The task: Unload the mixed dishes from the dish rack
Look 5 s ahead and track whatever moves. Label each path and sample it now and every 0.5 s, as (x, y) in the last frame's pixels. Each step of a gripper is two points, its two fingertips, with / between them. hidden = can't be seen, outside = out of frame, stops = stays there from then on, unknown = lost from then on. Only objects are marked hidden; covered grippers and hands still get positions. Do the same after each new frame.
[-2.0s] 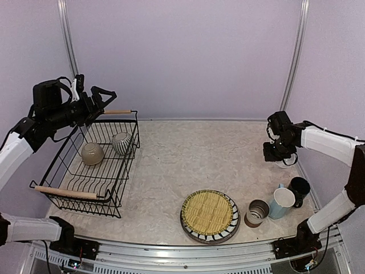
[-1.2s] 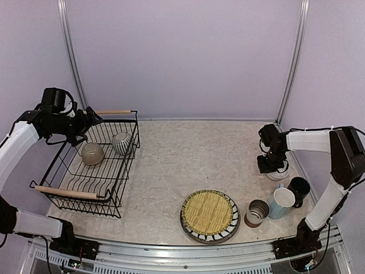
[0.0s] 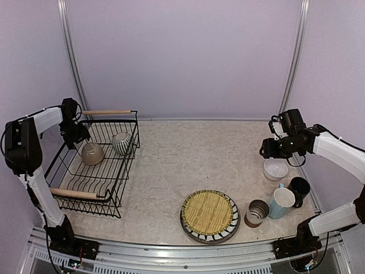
beige bowl: (92, 154) (99, 160) (108, 172) (109, 167) (112, 164) (114, 161) (116, 158) (119, 159) (122, 159) (123, 159) (124, 156)
striped mug: (122, 143) (122, 143) (122, 143) (122, 143) (123, 142) (123, 141) (124, 140) (125, 140) (125, 139) stops
black wire dish rack: (94, 164) (94, 164) (94, 165) (94, 165) (94, 163) (95, 162) (96, 160) (97, 160) (98, 160) (98, 160) (99, 157)
robot's left gripper: (76, 148)/(88, 140) (89, 153)/(100, 147) (98, 167)/(111, 159) (91, 172)/(105, 156) (98, 171)/(108, 154) (104, 169)/(112, 152) (107, 163)/(113, 149) (110, 163)/(117, 149) (114, 164)/(122, 150) (115, 169)/(123, 152) (117, 168)/(123, 149)
robot's right gripper: (260, 152)/(273, 152) (259, 153)/(272, 154) (259, 156)/(271, 157) (258, 158)/(271, 159) stops

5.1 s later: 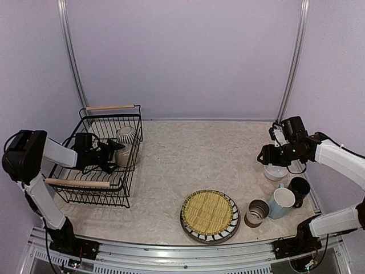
beige bowl: (125, 155) (126, 152) (119, 156) (106, 147) (119, 117) (146, 105) (169, 100) (184, 95) (191, 104) (244, 132) (279, 151)
robot's left gripper: (119, 165)/(123, 147) (120, 160)/(123, 148) (110, 164)/(114, 151) (97, 156)/(100, 142) (104, 123)/(105, 110) (139, 113)/(138, 99) (163, 108)/(158, 94) (175, 106)/(168, 92) (172, 112)/(164, 94) (139, 108)/(144, 92) (123, 116)/(133, 101)
robot's right gripper: (258, 159)/(270, 160) (258, 158)/(270, 160) (258, 157)/(271, 159) (254, 158)/(267, 159) (234, 141)/(249, 143) (198, 111)/(206, 118) (188, 89)/(186, 99) (185, 88)/(183, 90) (186, 92)/(186, 93) (233, 122)/(234, 122) (271, 153)/(272, 153)

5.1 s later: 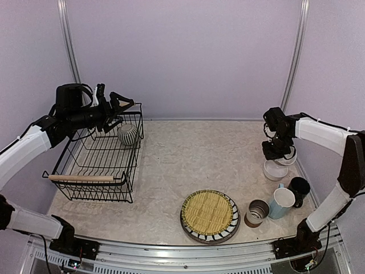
beige bowl: (285, 155) (281, 162) (279, 166) (276, 167) stops
striped mug: (128, 135) (128, 135) (128, 135) (128, 135) (128, 135) (129, 134) (129, 133) (130, 133) (130, 138) (127, 147) (125, 150)
robot's left gripper: (122, 118)/(133, 103) (121, 120)/(131, 104) (119, 130)/(133, 116) (106, 132)/(118, 114) (116, 145)/(123, 126) (122, 146)/(128, 128) (123, 143)/(128, 125) (125, 142)/(129, 125) (121, 146)/(126, 130) (111, 154)/(121, 138) (111, 137)/(123, 122)
robot's right gripper: (270, 157)/(272, 157) (268, 166)/(270, 166) (267, 169)/(273, 168) (264, 153)/(282, 150) (263, 146)/(282, 145) (261, 149)/(280, 148) (262, 149)/(281, 148) (262, 149)/(280, 148) stops

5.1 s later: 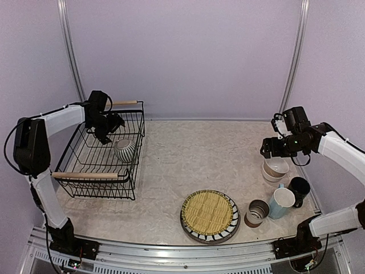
striped mug: (125, 150) (126, 151) (126, 153) (123, 147) (123, 126) (150, 118) (176, 133) (186, 136) (189, 136) (199, 139) (230, 155)
robot's left gripper: (111, 140)/(124, 126) (115, 149)/(125, 140) (119, 147)/(121, 145) (116, 142)/(118, 140) (112, 107)/(113, 104) (154, 98)/(155, 96) (187, 118)/(188, 116) (192, 118)/(193, 116) (194, 115)/(195, 113) (180, 120)/(186, 108) (141, 108)/(156, 99)
robot's right gripper: (261, 151)/(280, 151) (261, 152)/(280, 151) (261, 152)/(279, 152) (260, 152)/(279, 152) (249, 147)/(267, 147) (209, 123)/(220, 128) (194, 123)/(196, 130) (192, 134)/(192, 142) (191, 132)/(190, 134) (193, 135)/(193, 135) (225, 155)/(226, 155)

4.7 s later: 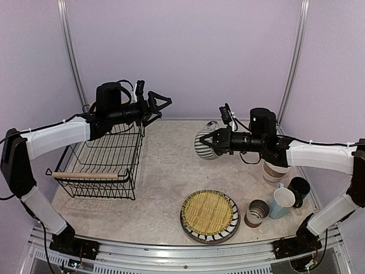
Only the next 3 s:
striped mug: (208, 143) (251, 166) (250, 175) stops
robot's left gripper: (162, 114)/(171, 102) (128, 104)/(144, 96) (108, 108)/(124, 99) (101, 104)/(118, 96) (92, 95)/(109, 86) (86, 89)/(102, 80) (81, 86)/(96, 76)
robot's right gripper: (201, 139)/(202, 140) (237, 166)/(239, 166) (239, 177)/(241, 176) (235, 171)/(246, 169) (248, 114)/(270, 111) (288, 87)/(309, 86) (294, 86)/(314, 87)

